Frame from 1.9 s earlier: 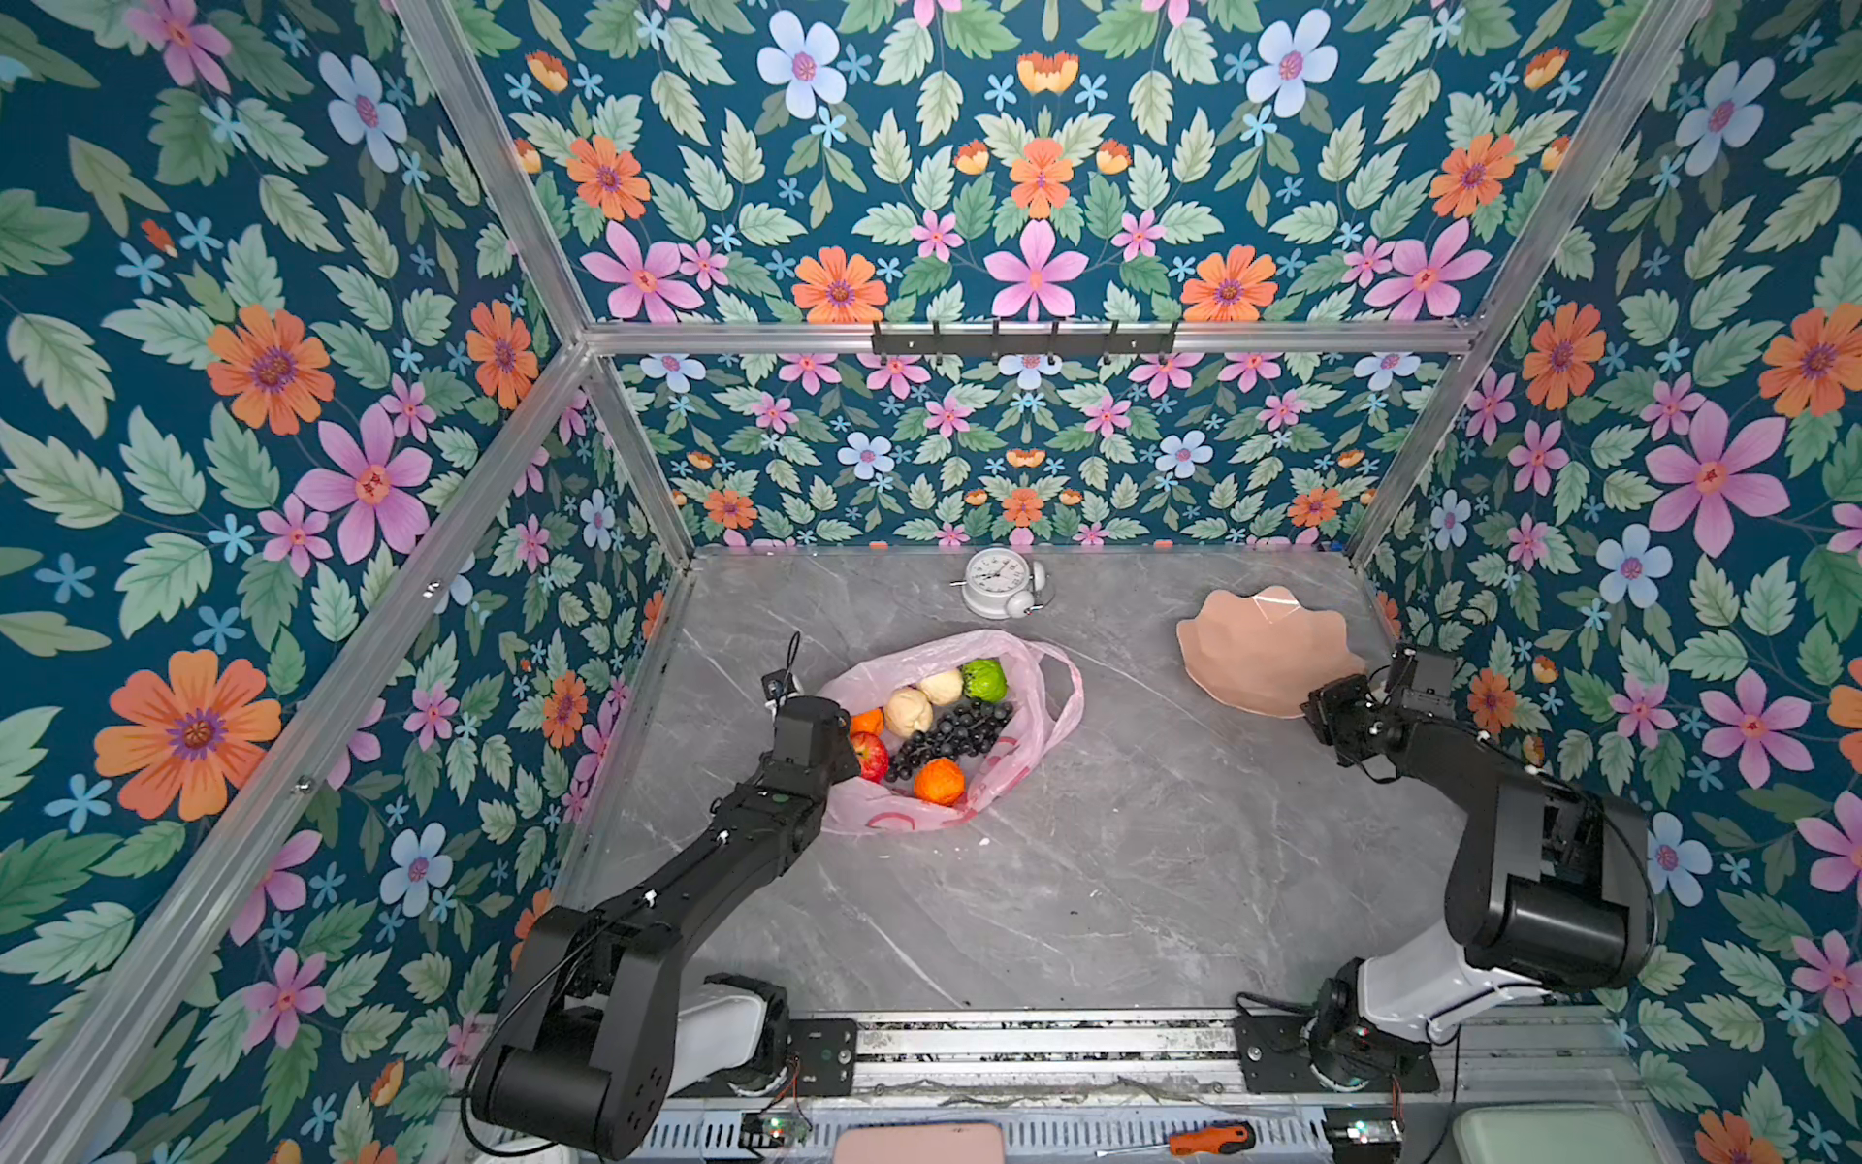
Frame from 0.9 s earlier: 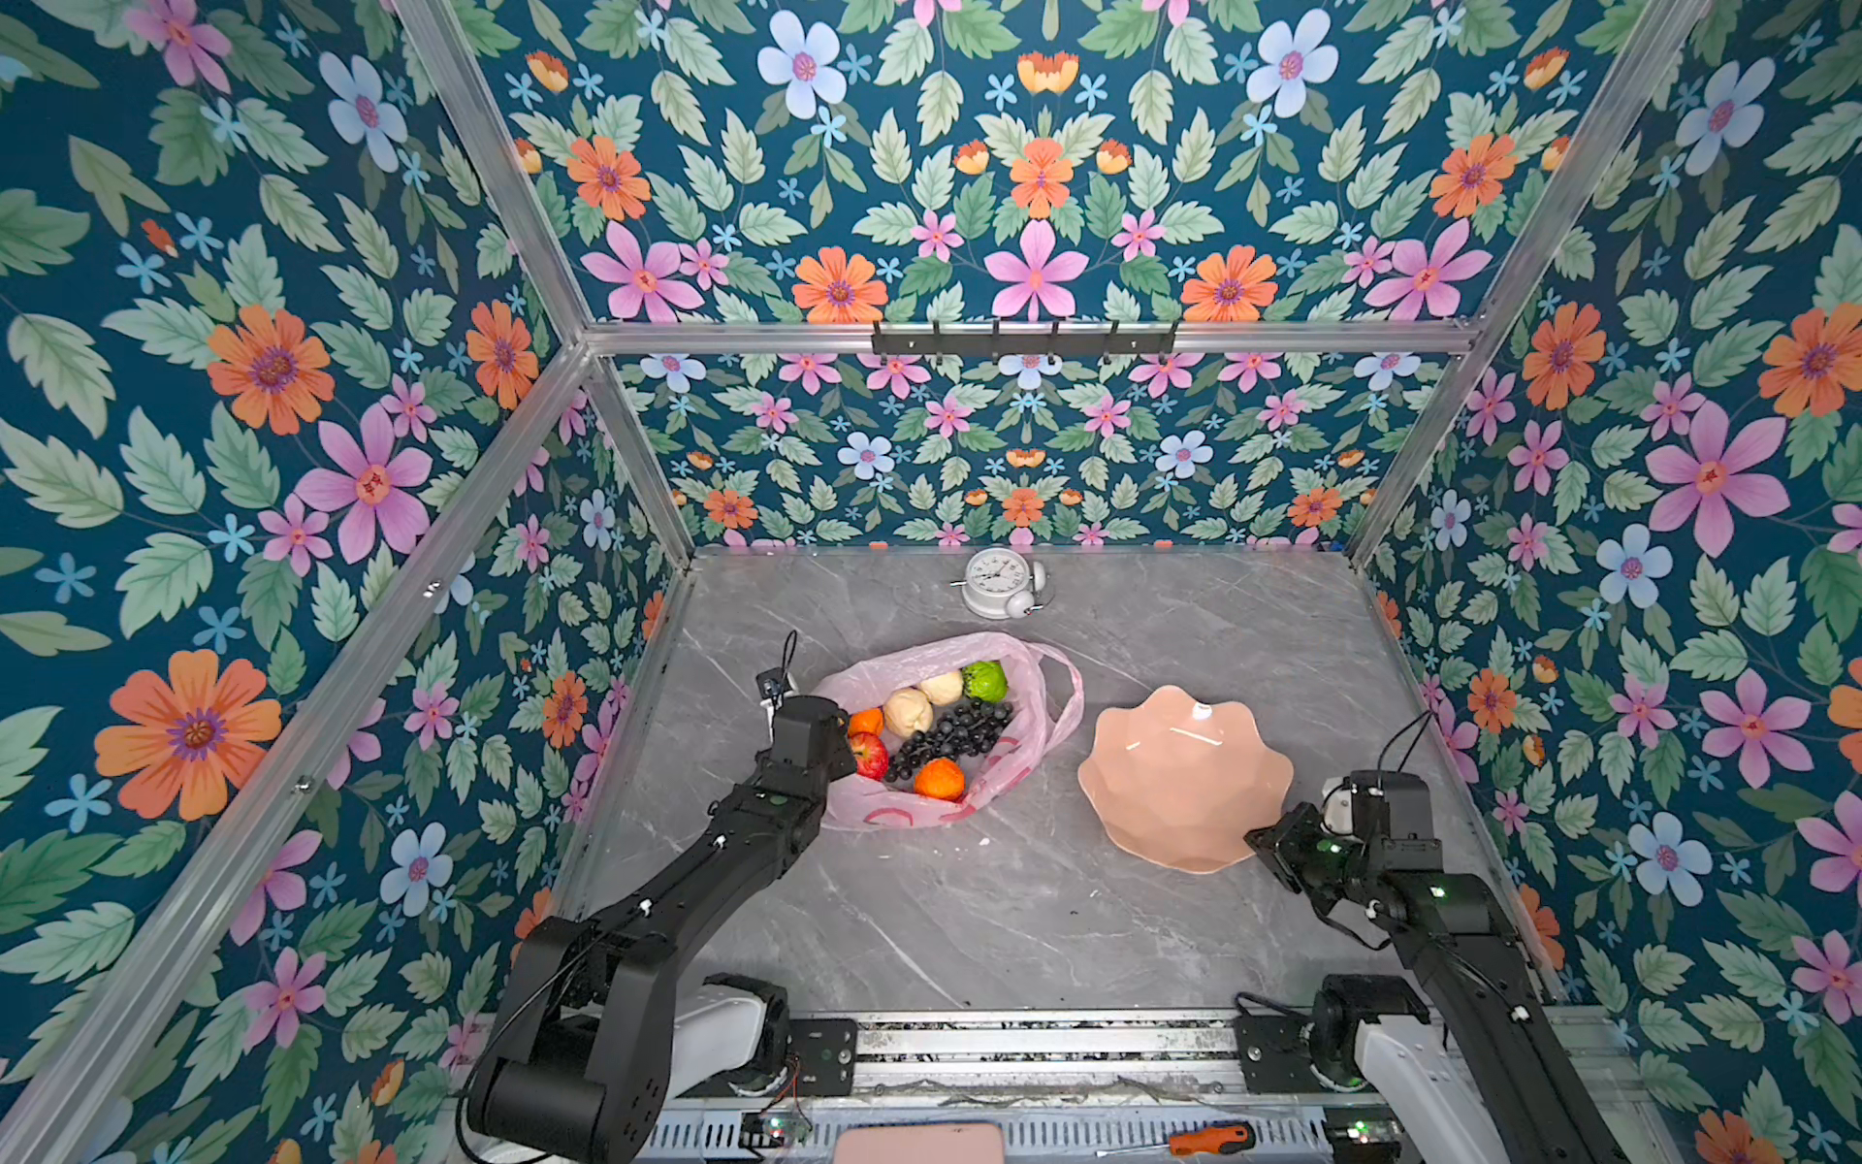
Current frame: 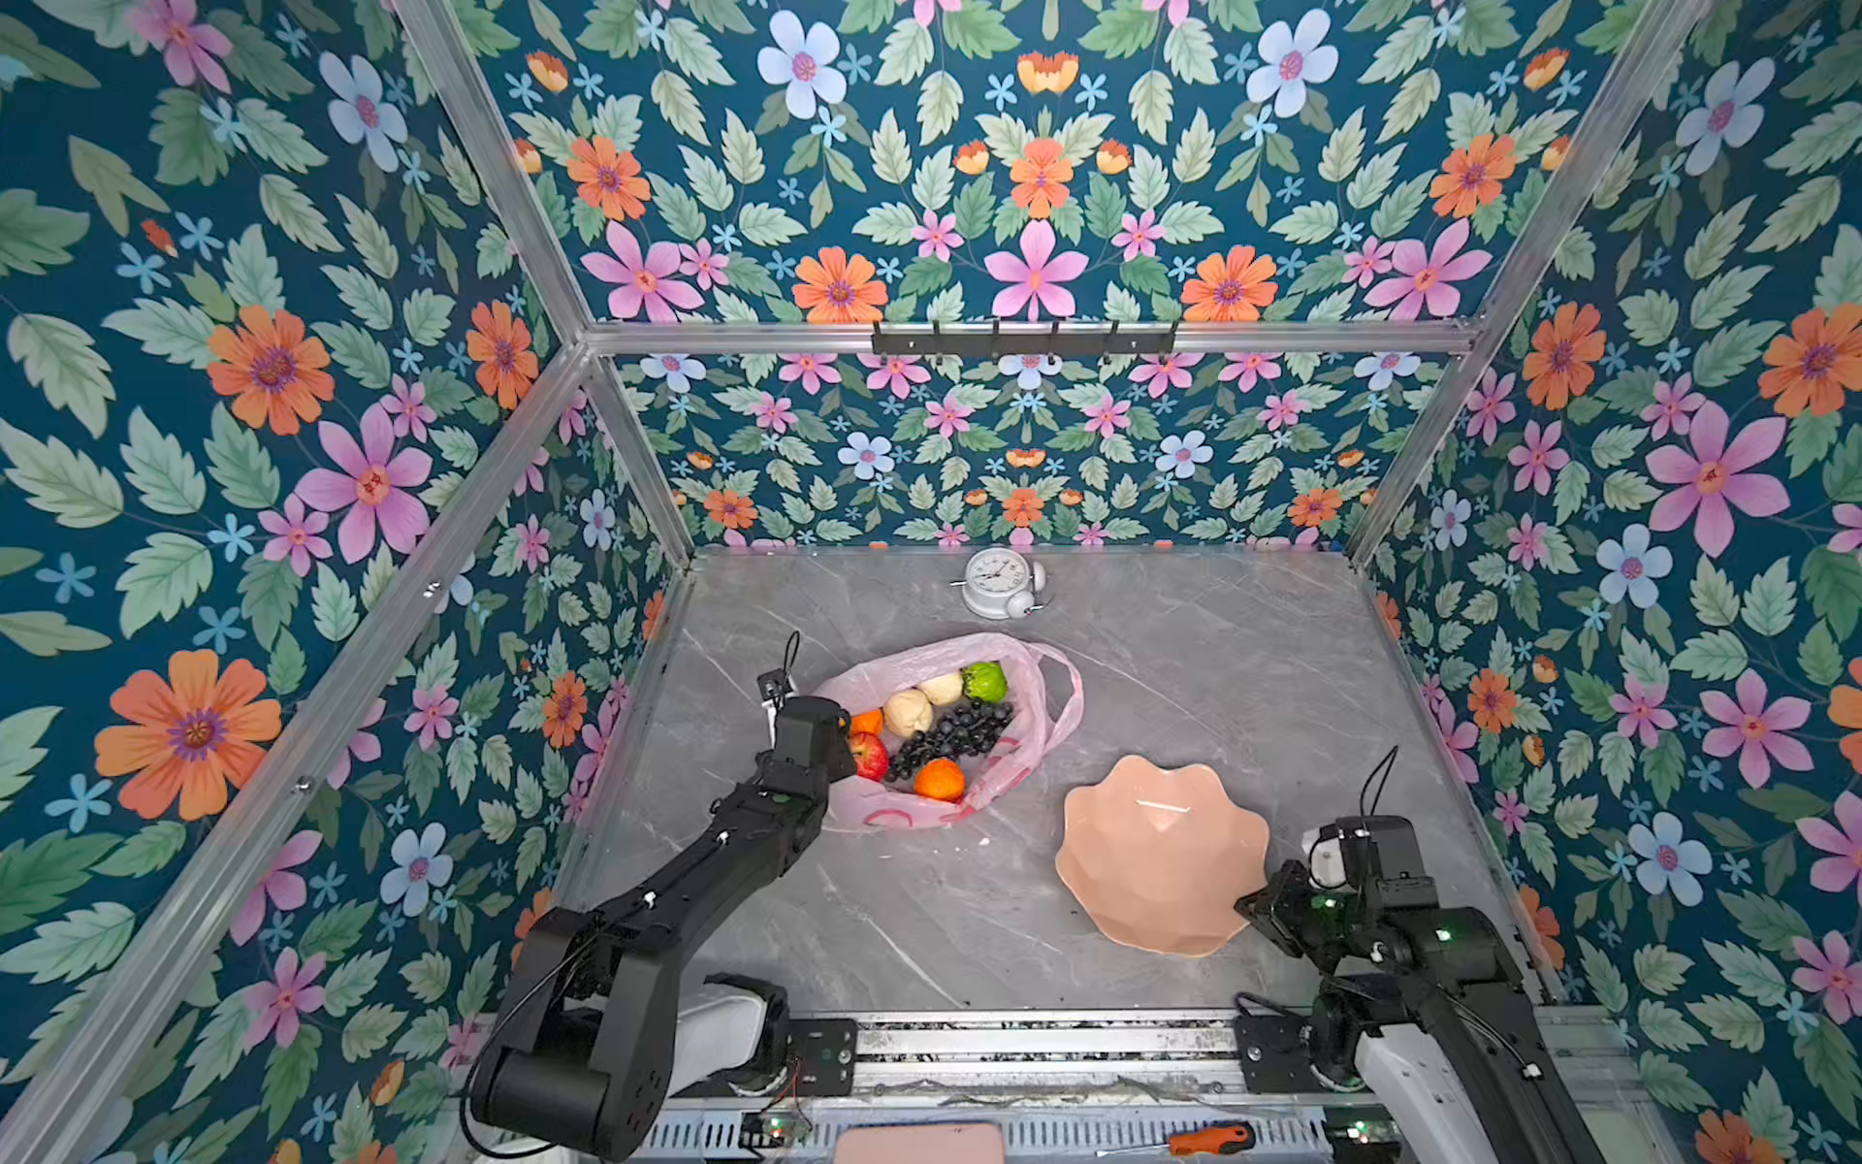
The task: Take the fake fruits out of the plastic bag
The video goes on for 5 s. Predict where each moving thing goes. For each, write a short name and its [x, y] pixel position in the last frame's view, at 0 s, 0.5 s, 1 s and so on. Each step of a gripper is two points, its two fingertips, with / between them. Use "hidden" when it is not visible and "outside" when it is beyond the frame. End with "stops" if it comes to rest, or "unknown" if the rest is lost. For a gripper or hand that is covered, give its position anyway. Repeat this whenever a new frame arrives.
pink plastic bag: [940, 730] [940, 730] [940, 730] [940, 730] [943, 730] [971, 732] [1017, 737] stops
large orange: [940, 783] [940, 783] [940, 783] [940, 783] [940, 783] [955, 781] [988, 778] stops
green fruit: [983, 681] [983, 681] [983, 681] [983, 681] [983, 681] [1008, 686] [1059, 695] hidden hidden hidden hidden
large cream pear: [908, 713] [908, 713] [908, 713] [908, 713] [908, 713] [931, 710] [981, 705] stops
small cream pear: [940, 684] [940, 684] [940, 684] [940, 684] [940, 684] [964, 685] [1012, 687] hidden hidden hidden hidden
dark grape bunch: [954, 733] [954, 733] [954, 733] [954, 733] [954, 733] [974, 735] [1014, 740] [1018, 742] [1018, 742] hidden hidden
red apple: [867, 757] [867, 757] [867, 757] [867, 757] [868, 757] [891, 750] [935, 736] stops
small orange: [864, 725] [864, 725] [864, 725] [864, 725] [865, 724] [891, 716] [942, 706] stops
robot's left gripper: [812, 737]/[814, 736] [812, 737]/[814, 737] [813, 739]/[814, 738] [813, 739]/[814, 738] [816, 739]/[817, 739] [846, 726]/[847, 726] [914, 695]/[915, 694] [899, 706]/[900, 706] stops
robot's right gripper: [1232, 907]/[1237, 912] [1244, 878]/[1280, 920] [1264, 844]/[1304, 892] [1093, 718]/[1139, 728] [973, 688]/[1009, 683] [1022, 690]/[1059, 686] [1070, 703]/[1110, 704] [1021, 695]/[1061, 696] [983, 748]/[1026, 748] [968, 772]/[1015, 770] [972, 779]/[1015, 777]

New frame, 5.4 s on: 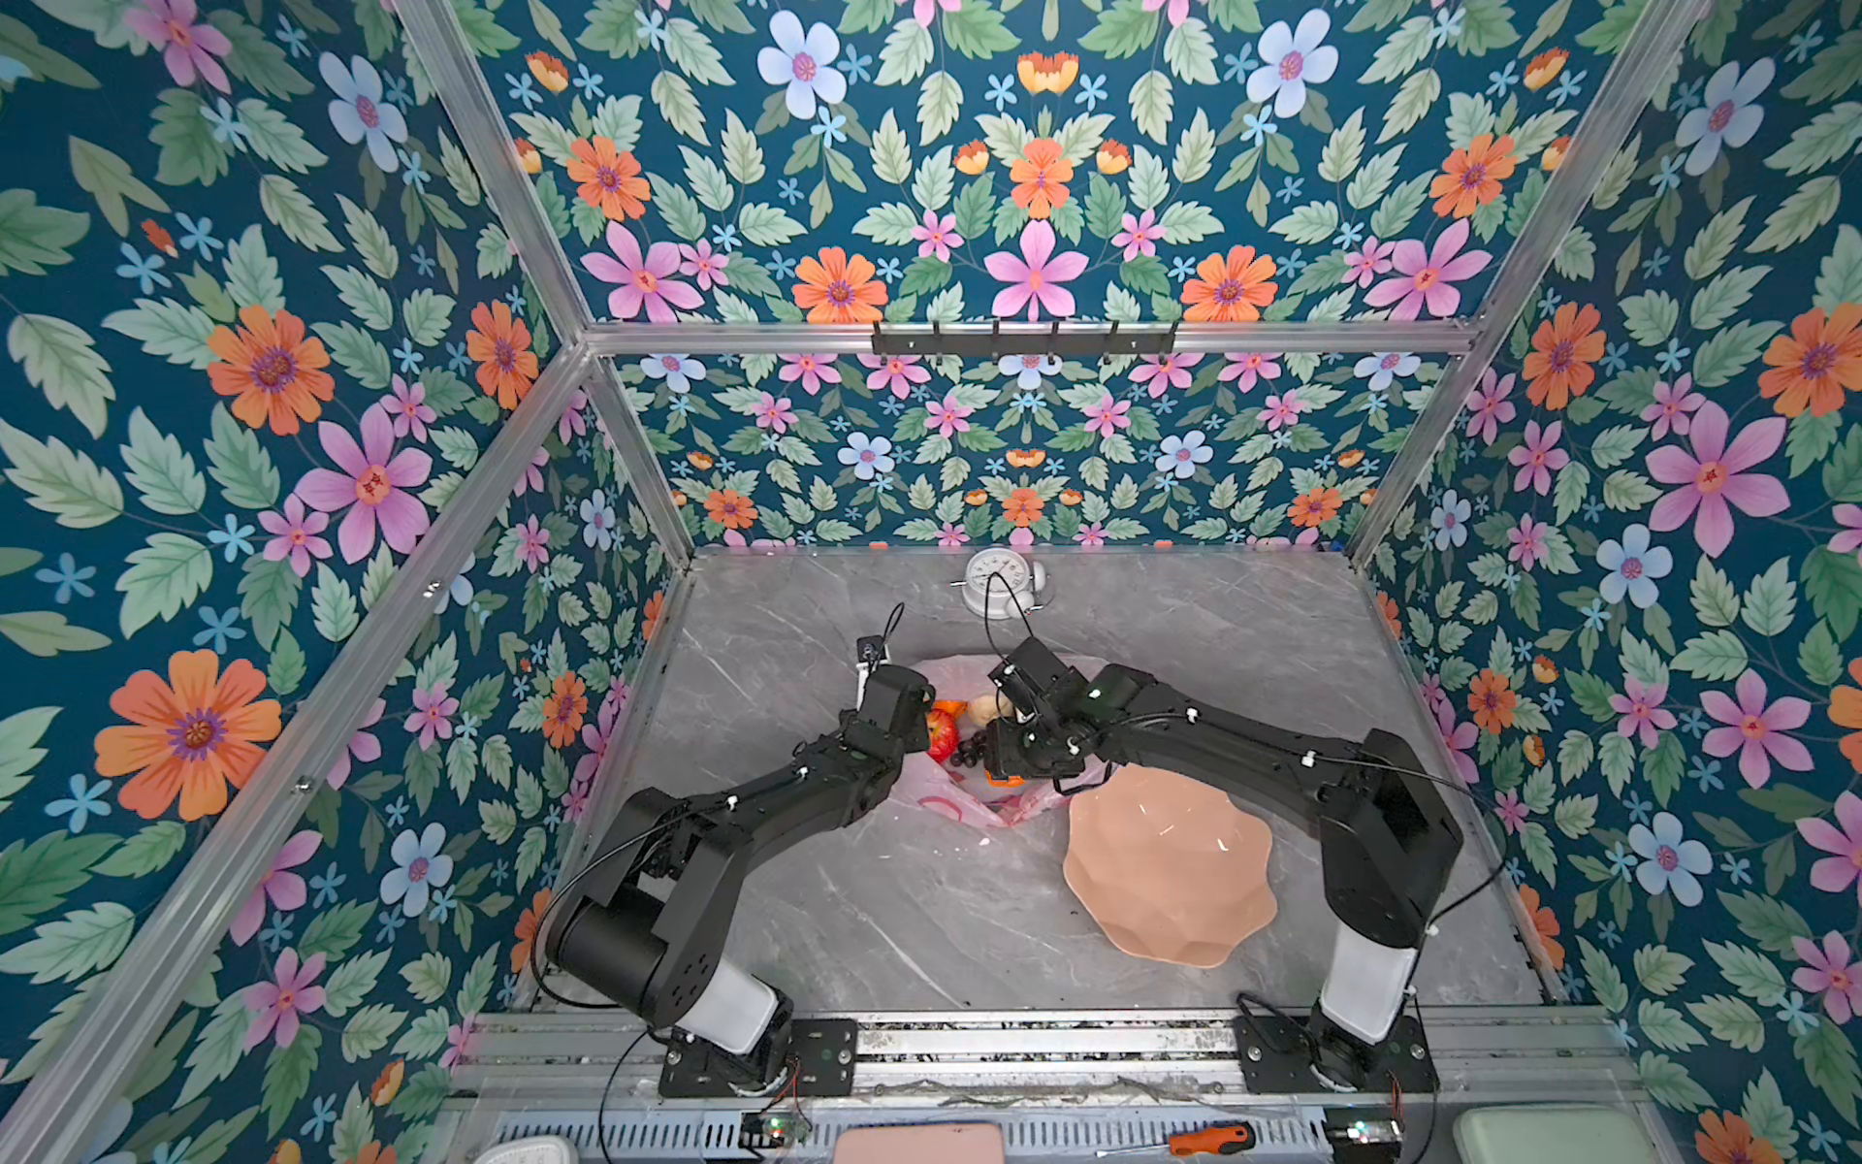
large orange: [1007, 762] hidden hidden hidden hidden hidden hidden [1161, 879] stops
robot's right gripper: [989, 761]/[1033, 760] [1056, 773]/[1100, 773] [1128, 823]/[1173, 827] [1138, 831]/[1184, 838] [1145, 832]/[1193, 843] [1132, 837]/[1191, 849] [1133, 834]/[1193, 848] [1075, 757]/[1134, 759] [1023, 713]/[1070, 707] [1049, 698]/[1092, 700] [1072, 687]/[1115, 702]

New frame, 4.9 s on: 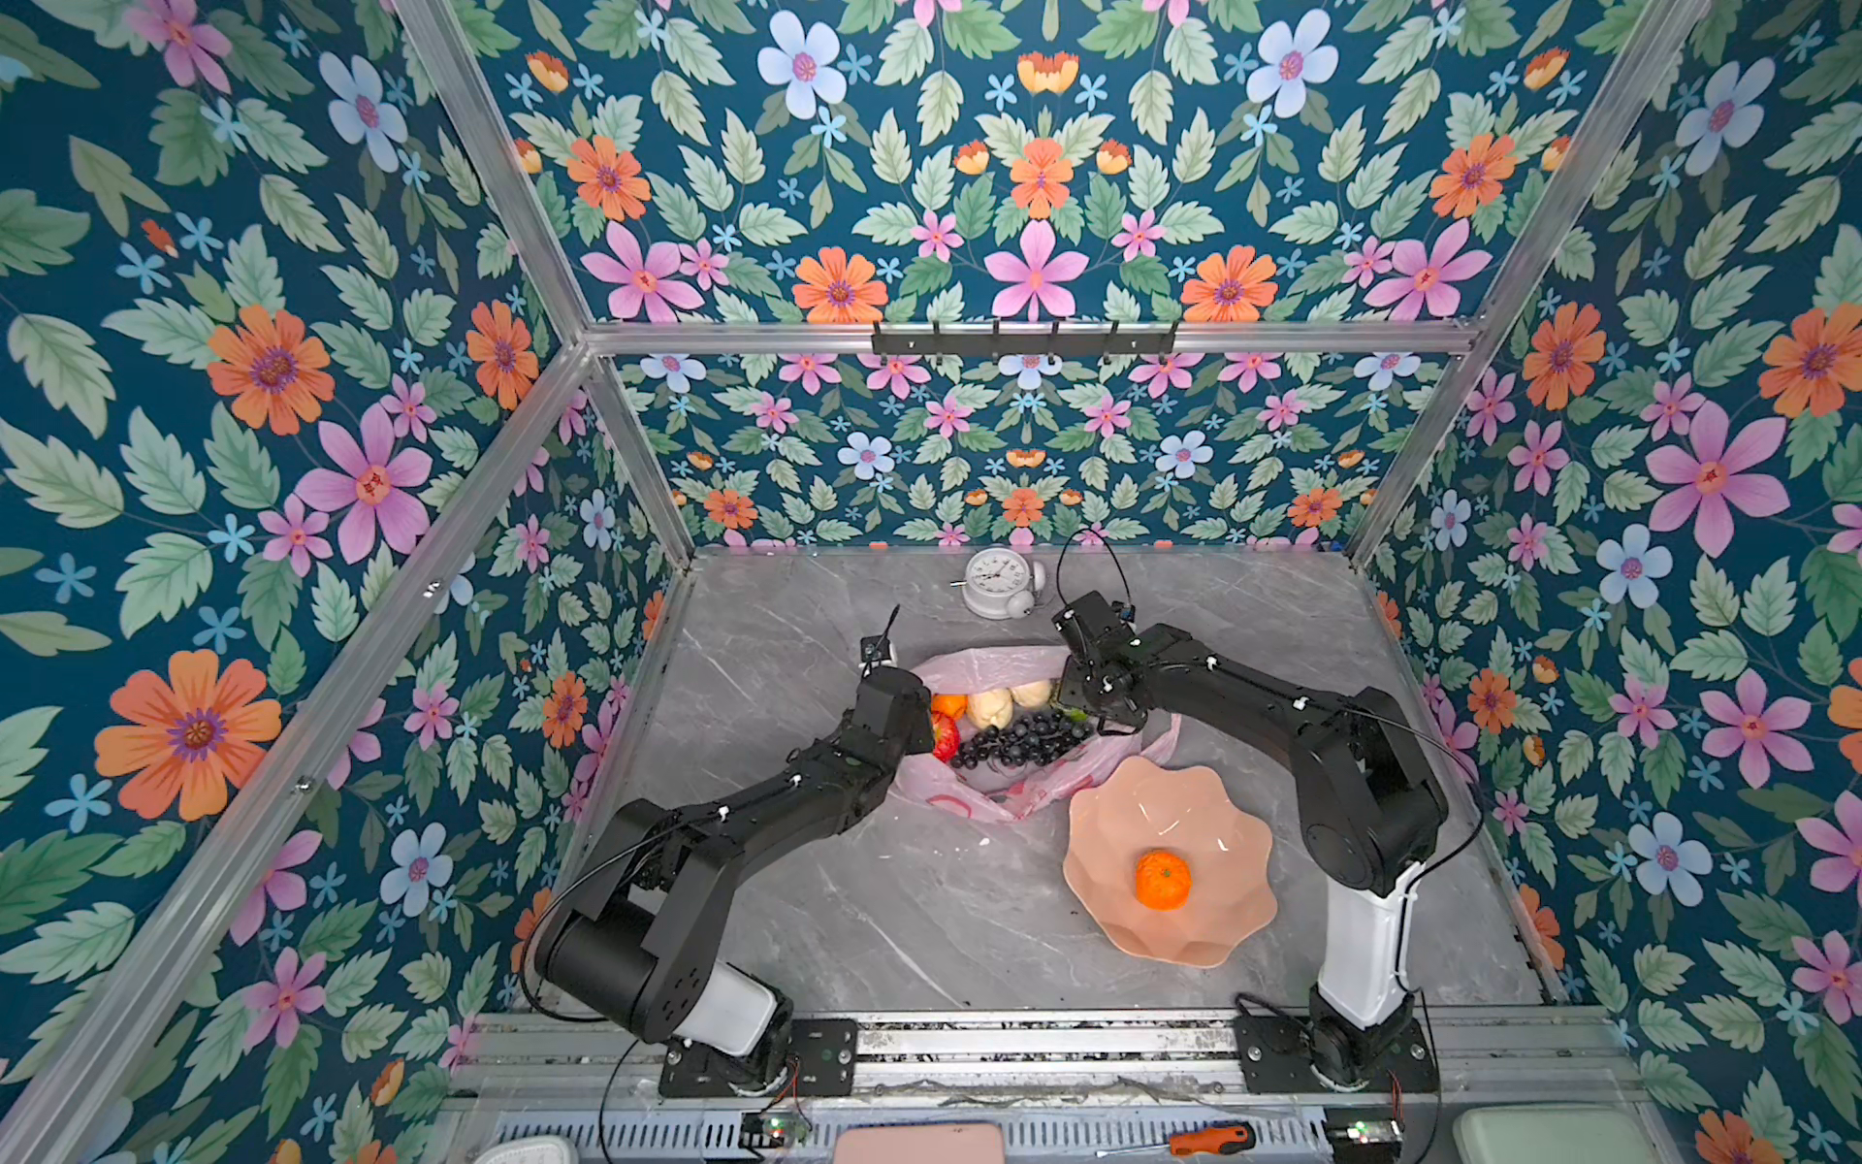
large orange: [1161, 879] [1161, 879] [1161, 879] [1161, 879] [1161, 879] [1161, 879] [1161, 879] [1161, 879] [1161, 879] [1170, 883] [1200, 887]
green fruit: [1074, 707] [1071, 702] [1069, 697] [1078, 701] [1096, 711] [1113, 721] [1163, 769] [1195, 813] [1190, 824] [1176, 833] [1170, 839]
robot's right gripper: [1072, 691]/[1116, 703] [1068, 672]/[1106, 693] [1053, 670]/[1093, 693] [1056, 673]/[1093, 691] [1049, 676]/[1088, 689] [1061, 695]/[1104, 702] [1144, 760]/[1192, 763] [1174, 804]/[1222, 809] [1169, 815]/[1215, 819] [1157, 825]/[1204, 827] [1148, 832]/[1196, 833]

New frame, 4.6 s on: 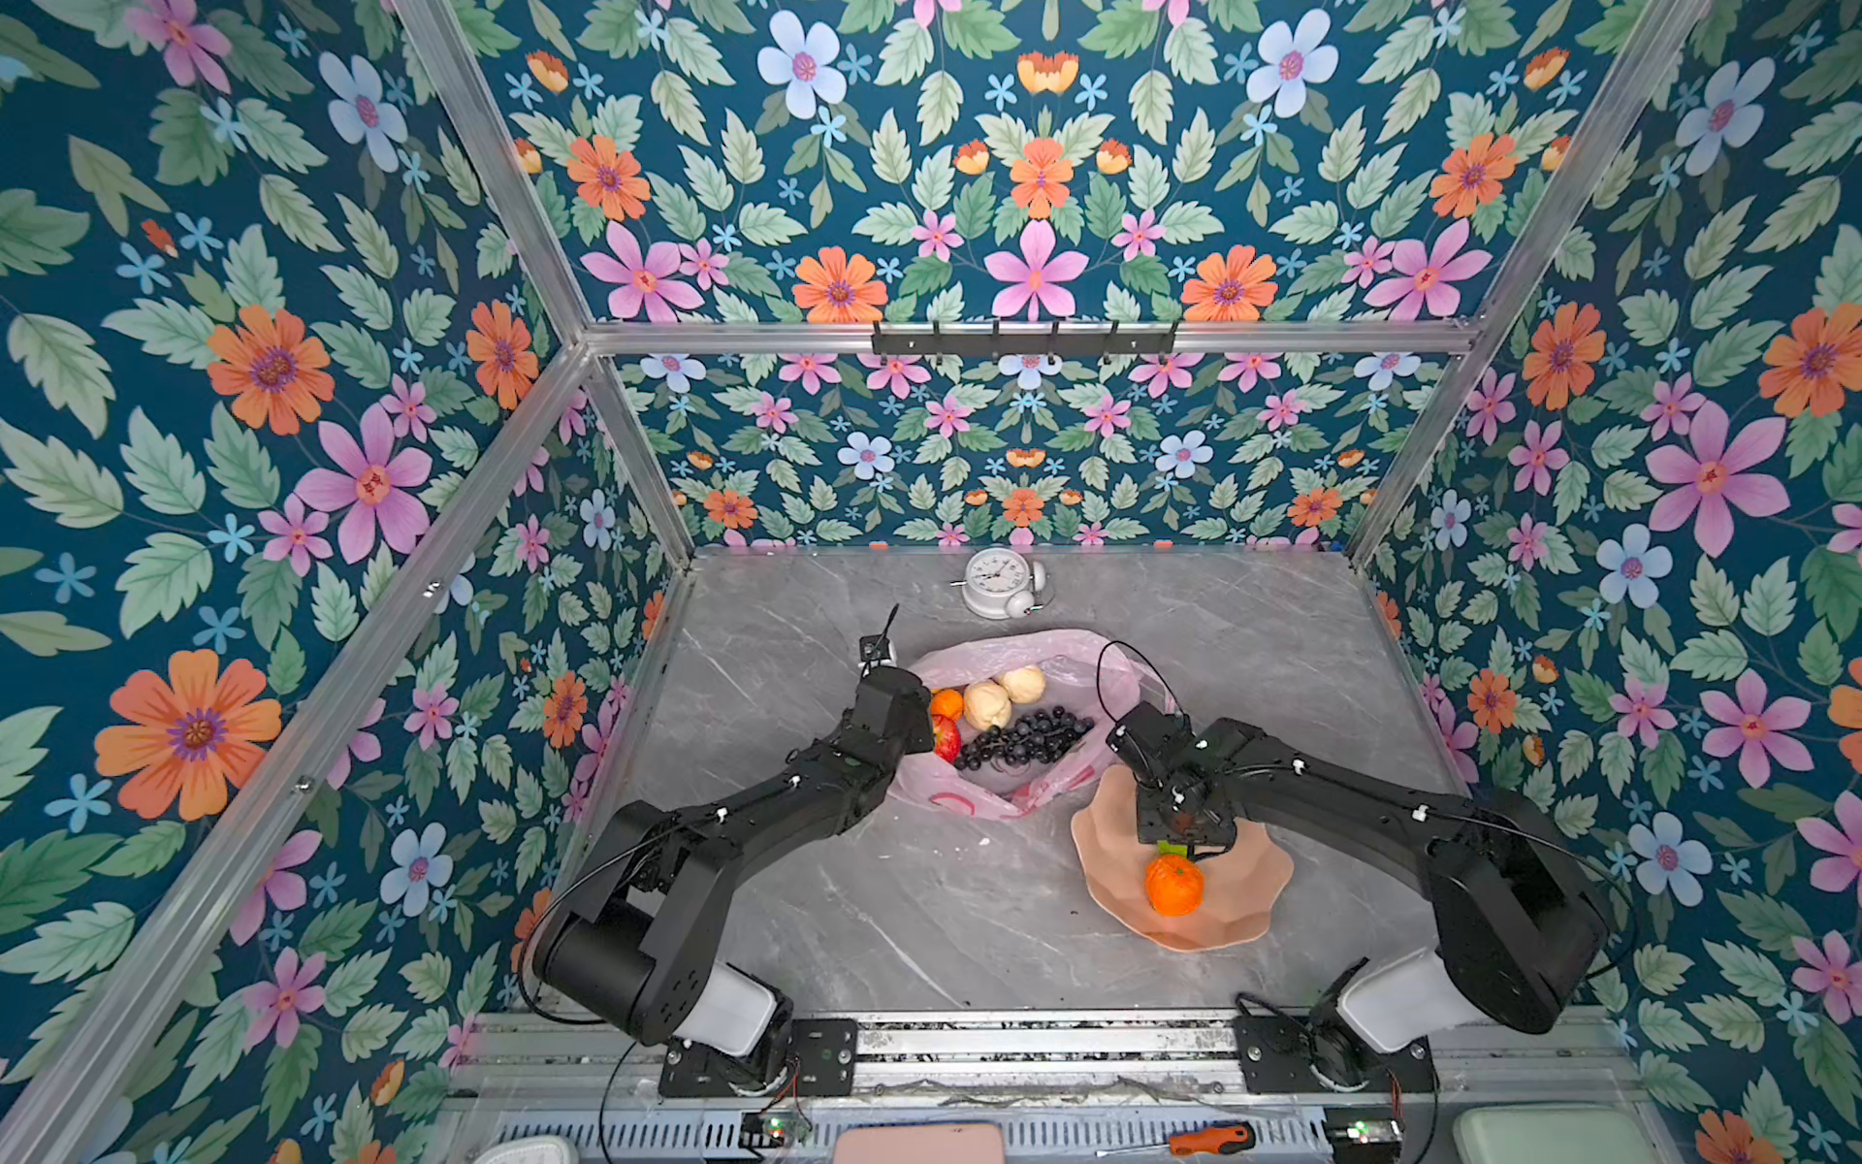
large orange: [1173, 885] [1210, 888] stops
large cream pear: [986, 704] [986, 704] [986, 704] [986, 704] [986, 704] [986, 704] [987, 704] [989, 704] [991, 707] [1002, 722] [1028, 753]
robot's right gripper: [1153, 828]/[1199, 829] [1151, 834]/[1199, 834] [1150, 838]/[1208, 839] [1146, 810]/[1205, 813] [1070, 725]/[1119, 725] [984, 693]/[1028, 690] [972, 692]/[1016, 689] [965, 698]/[1010, 694] [970, 703]/[1010, 700] [983, 708]/[1021, 705] [1009, 753]/[1047, 746]

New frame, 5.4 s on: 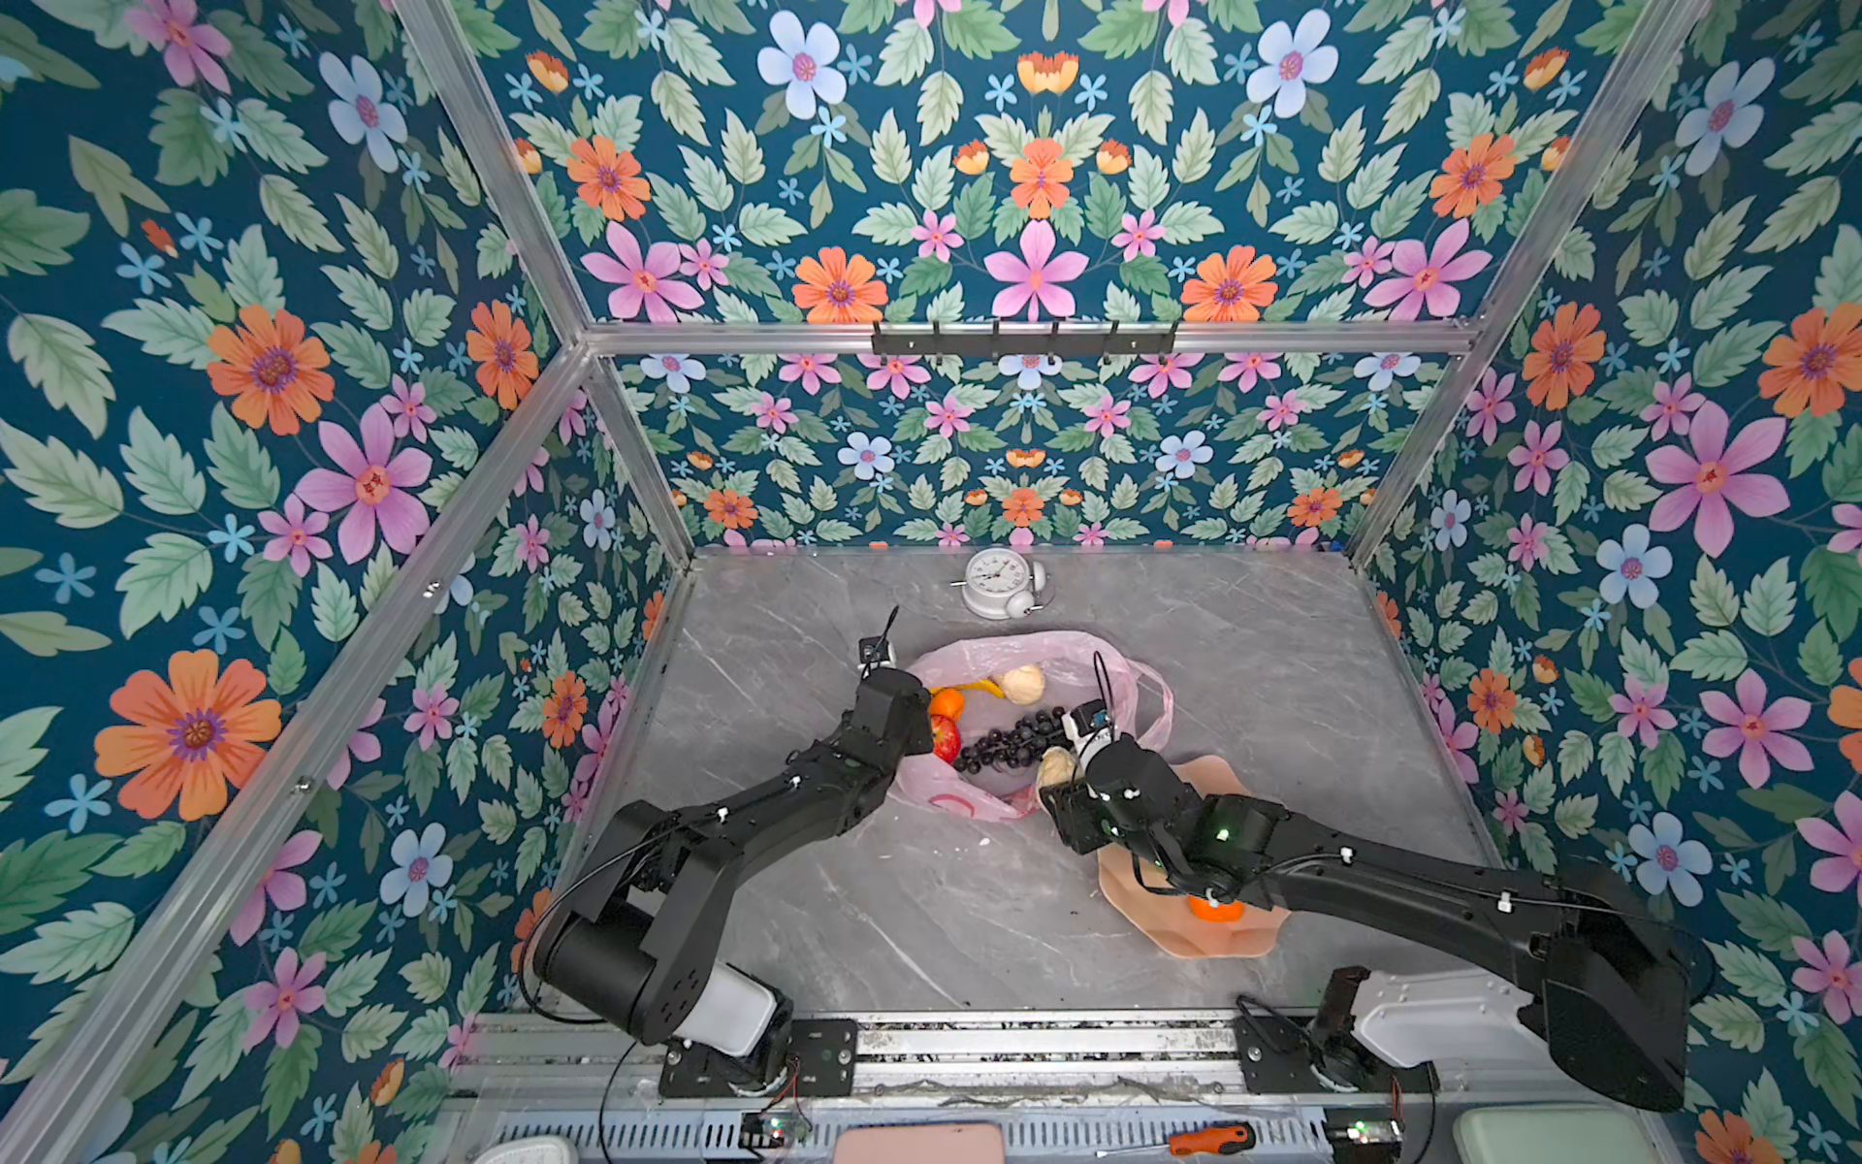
large cream pear: [1062, 774] [1110, 805] [1144, 832] [1153, 846] [1155, 853] [1157, 857] stops
robot's right gripper: [1044, 794]/[1083, 779] [1090, 823]/[1132, 809] [1130, 860]/[1172, 850] [1137, 876]/[1178, 868] [1135, 875]/[1178, 866] [1136, 873]/[1184, 864] [1141, 860]/[1188, 854] [1084, 810]/[1138, 784] [1017, 742]/[1058, 707] [1002, 708]/[1032, 674] [997, 690]/[1026, 655]

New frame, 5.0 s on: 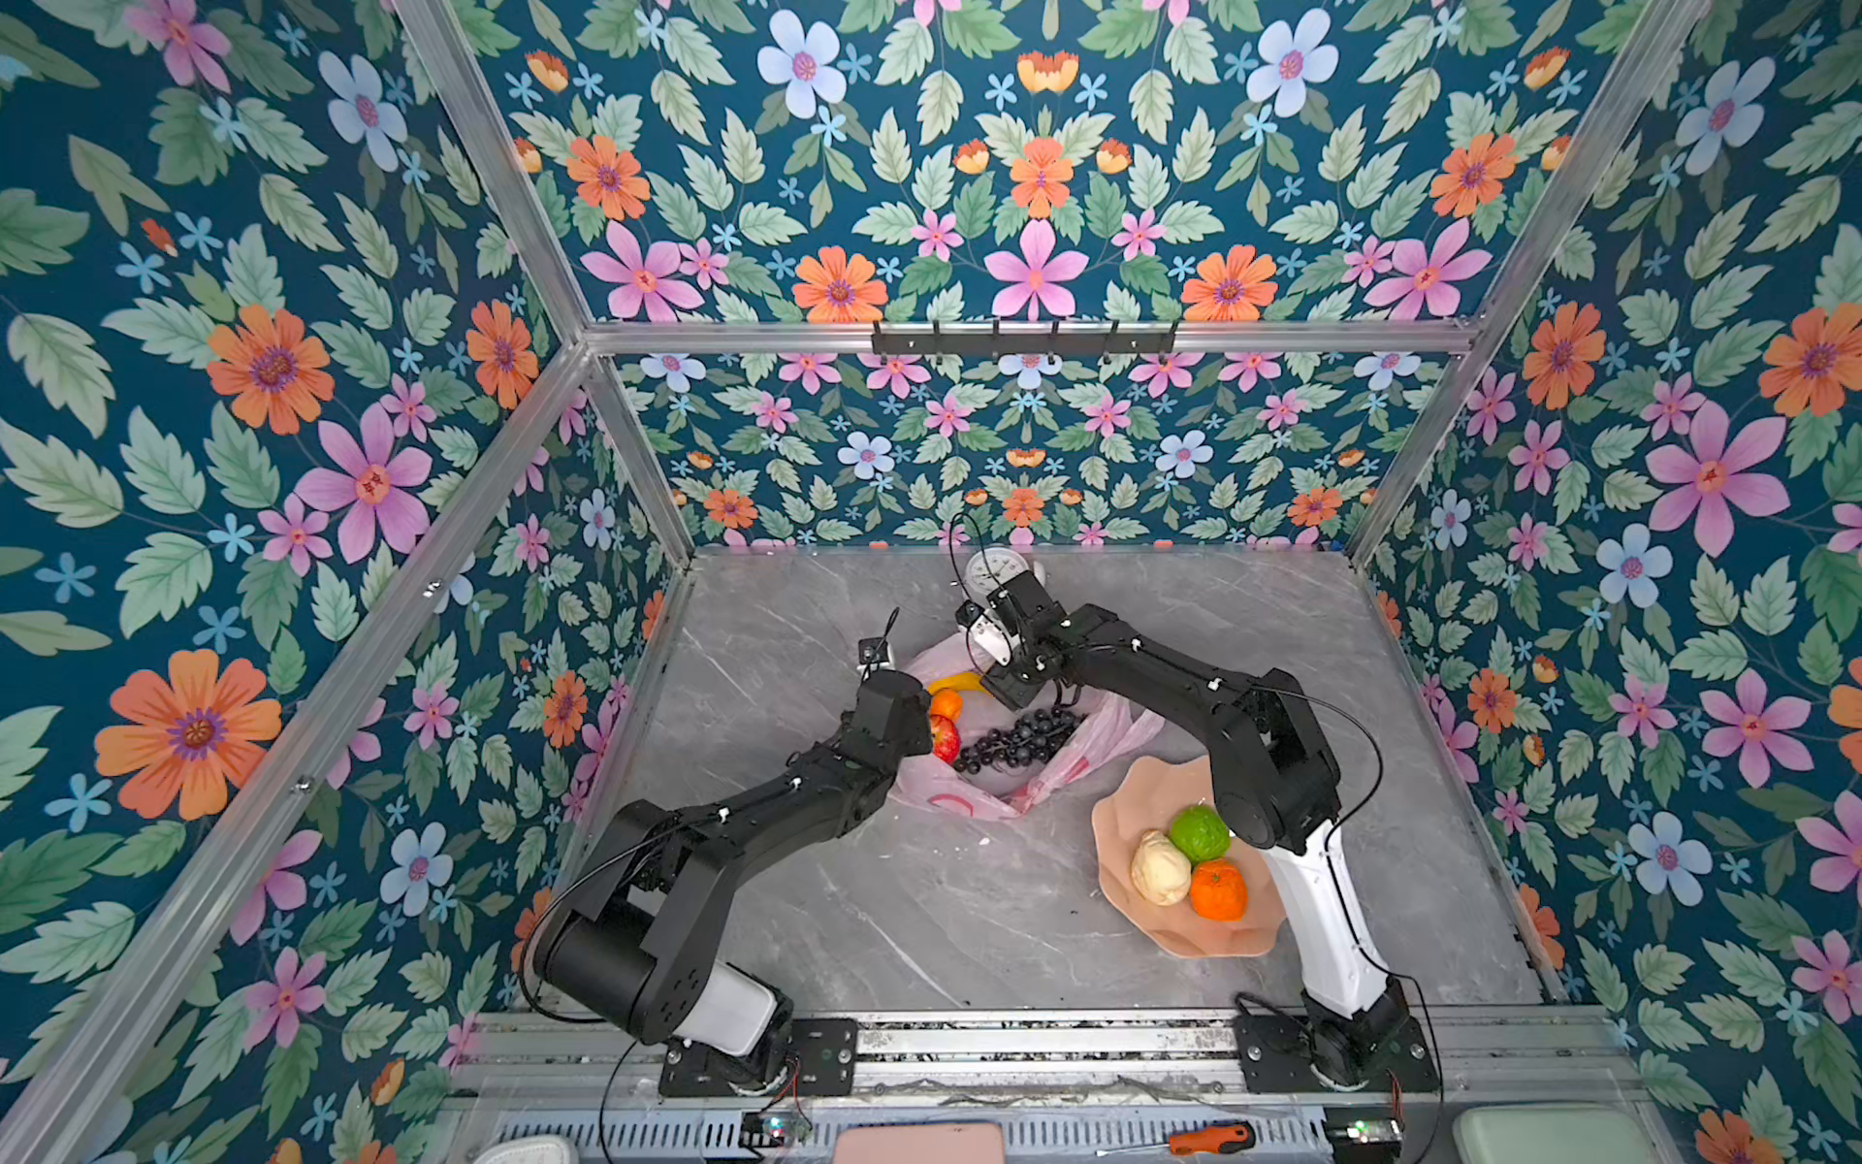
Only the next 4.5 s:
small cream pear: hidden hidden hidden [1001, 681] [1030, 704] [1088, 739] [1135, 777] [1137, 777] stops
robot's right gripper: [997, 690]/[1026, 655] [995, 689]/[1022, 654] [992, 683]/[1017, 653] [1003, 702]/[1028, 675] [1030, 729]/[1061, 704] [1084, 764]/[1121, 746] [1121, 801]/[1159, 792] [1123, 802]/[1161, 795] [1123, 800]/[1167, 793] [1131, 795]/[1178, 788]

